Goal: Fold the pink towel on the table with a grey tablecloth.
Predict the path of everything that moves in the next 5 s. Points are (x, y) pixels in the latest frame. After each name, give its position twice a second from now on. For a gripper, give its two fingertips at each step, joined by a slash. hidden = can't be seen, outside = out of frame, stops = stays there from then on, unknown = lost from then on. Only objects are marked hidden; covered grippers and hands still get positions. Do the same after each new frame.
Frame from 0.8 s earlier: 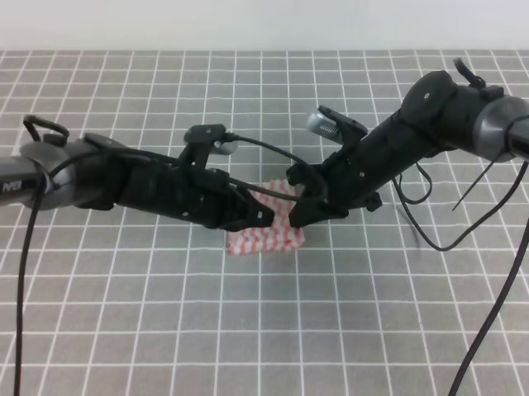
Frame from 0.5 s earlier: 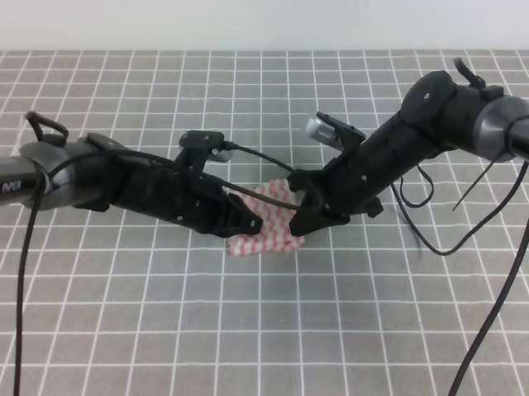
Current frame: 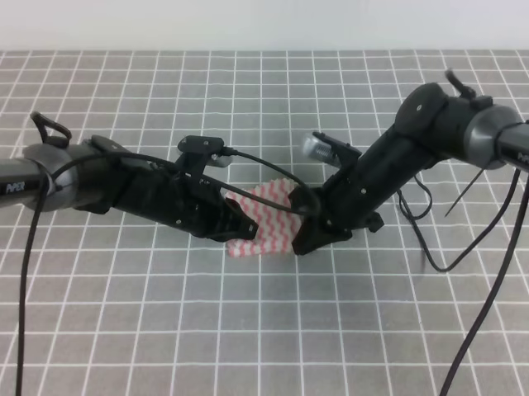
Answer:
left gripper: (253, 237)/(256, 227) (249, 239)/(253, 230) (245, 242)/(249, 232) (243, 236)/(247, 227) (247, 198)/(251, 188) (249, 198)/(252, 189) (240, 181)/(241, 171) (223, 147)/(222, 133) (141, 172)/(130, 129) (59, 236)/(47, 210) (12, 293)/(5, 284)
right gripper: (296, 251)/(291, 198) (293, 247)/(287, 195) (290, 243)/(284, 192) (286, 230)/(280, 182) (281, 185)/(276, 149) (286, 187)/(281, 150) (293, 184)/(287, 147) (300, 171)/(292, 134) (319, 127)/(312, 92) (387, 127)/(383, 106) outside

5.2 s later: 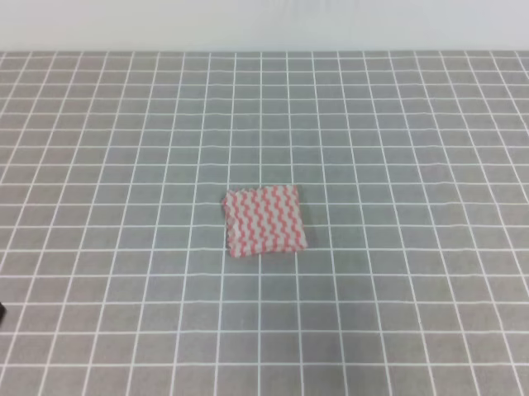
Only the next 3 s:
left gripper: (3, 312)/(1, 304) (25, 328)/(9, 318) (28, 332)/(12, 321) stops

